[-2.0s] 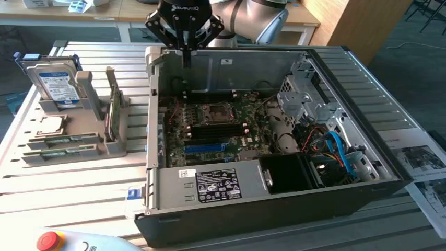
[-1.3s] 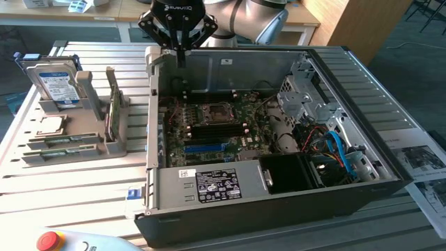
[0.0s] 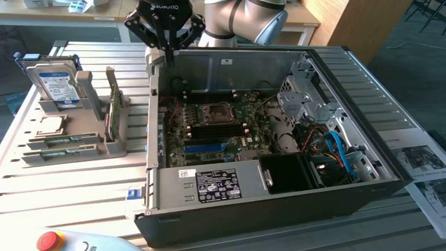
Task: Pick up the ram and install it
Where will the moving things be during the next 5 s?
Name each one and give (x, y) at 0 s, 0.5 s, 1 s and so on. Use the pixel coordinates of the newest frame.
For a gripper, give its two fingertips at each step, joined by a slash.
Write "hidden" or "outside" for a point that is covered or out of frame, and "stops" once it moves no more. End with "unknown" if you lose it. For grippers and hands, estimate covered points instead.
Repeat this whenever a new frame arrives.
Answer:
gripper: (169, 65)/(169, 65) (165, 65)/(164, 65) (160, 65)/(159, 65) (155, 65)/(155, 65) (151, 65)/(151, 65) (146, 65)/(146, 65) (141, 65)/(141, 65) (136, 65)/(136, 65) (132, 65)/(131, 65) (127, 65)/(127, 65) (123, 65)/(123, 65)

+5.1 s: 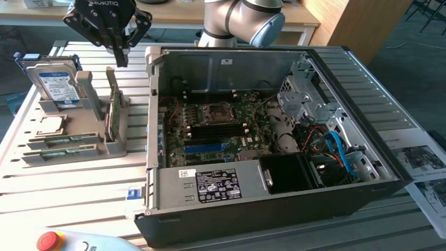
gripper: (122, 65)/(122, 65) (118, 65)/(118, 65) (114, 64)/(113, 64) (109, 64)/(109, 64) (104, 64)/(103, 64) (98, 64)/(97, 64) (91, 64)/(91, 64) (84, 64)/(84, 64) (77, 63)/(77, 63) (70, 63)/(69, 63) (64, 63)/(63, 63)

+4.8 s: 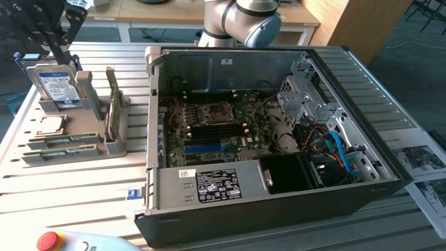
gripper: (66, 63)/(66, 63) (60, 62)/(60, 62) (55, 62)/(55, 62) (51, 62)/(51, 62) (47, 61)/(47, 61) (43, 61)/(43, 61) (37, 61)/(37, 61) (34, 62)/(33, 62) stops

